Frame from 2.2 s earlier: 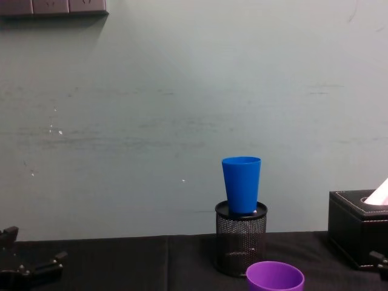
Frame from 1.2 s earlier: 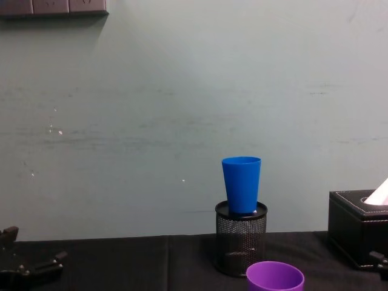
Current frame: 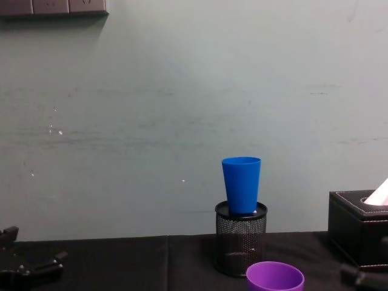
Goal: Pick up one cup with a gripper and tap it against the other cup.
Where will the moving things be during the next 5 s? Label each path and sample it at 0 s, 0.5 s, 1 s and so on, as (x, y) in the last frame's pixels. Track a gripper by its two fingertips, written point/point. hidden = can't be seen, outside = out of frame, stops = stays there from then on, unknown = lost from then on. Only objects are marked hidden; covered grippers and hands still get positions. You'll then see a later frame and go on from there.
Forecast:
purple plastic cup: (275, 281) (275, 281) (275, 281) (275, 281) (275, 281) (275, 281) (276, 272) (277, 221) (276, 205) stops
robot's right gripper: (343, 272)/(383, 244) outside outside/(302, 279) outside/(284, 269) outside/(280, 265) (245, 289)/(275, 267) (247, 272)/(276, 252) (247, 201)/(276, 187) (245, 182)/(275, 171) stops

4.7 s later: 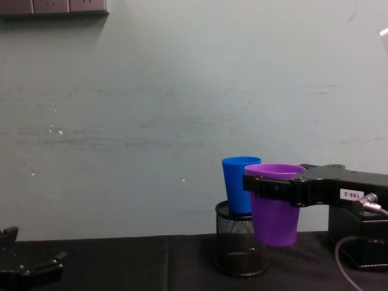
purple plastic cup: (275, 203) (275, 203) (275, 203) (274, 205) (272, 208) (269, 212) (263, 208) (255, 200) (247, 192) (246, 186) (246, 181)
black mesh pen holder: (241, 239) (241, 239) (241, 239) (241, 239) (241, 239) (241, 239) (241, 238) (241, 236) (241, 234) (241, 232) (241, 230)
robot's right gripper: (245, 181)/(275, 171) (246, 181)/(275, 171) (246, 181)/(275, 171) (246, 181)/(275, 171) (246, 181)/(275, 171) (246, 181)/(275, 171) (235, 195)/(263, 183) (224, 179)/(252, 170) (224, 175)/(251, 168) (223, 165)/(250, 158) (223, 165)/(250, 158)

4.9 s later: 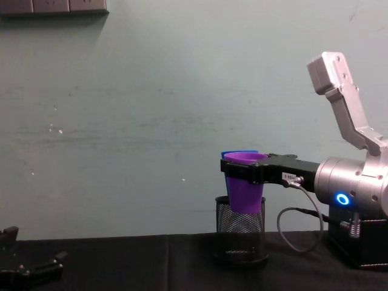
purple plastic cup: (246, 181) (246, 182) (246, 182) (246, 182) (246, 182) (246, 182) (245, 182) (246, 204) (261, 235) (276, 259) (285, 272)
black mesh pen holder: (241, 230) (241, 230) (241, 230) (241, 230) (241, 230) (241, 230) (241, 233) (241, 238) stops
robot's right gripper: (223, 165)/(250, 158) (223, 165)/(250, 158) (224, 165)/(250, 158) (224, 165)/(250, 158) (224, 165)/(250, 158) (224, 165)/(250, 158) (224, 166)/(250, 159) (220, 182)/(248, 172) (229, 217)/(260, 203) (249, 244)/(281, 228) (253, 268)/(286, 249)

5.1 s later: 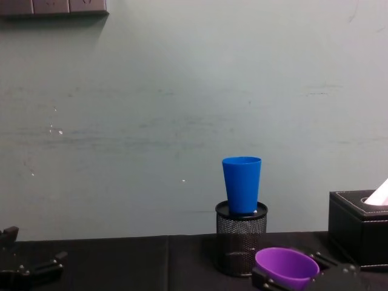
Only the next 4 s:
purple plastic cup: (286, 275) (289, 279) (289, 279) (288, 281) stops
robot's right gripper: (255, 273)/(287, 254) (257, 284)/(290, 264) (257, 284)/(290, 264) (252, 288)/(296, 261) (254, 235)/(300, 212) (324, 226)/(377, 209) (326, 249)/(379, 234) stops

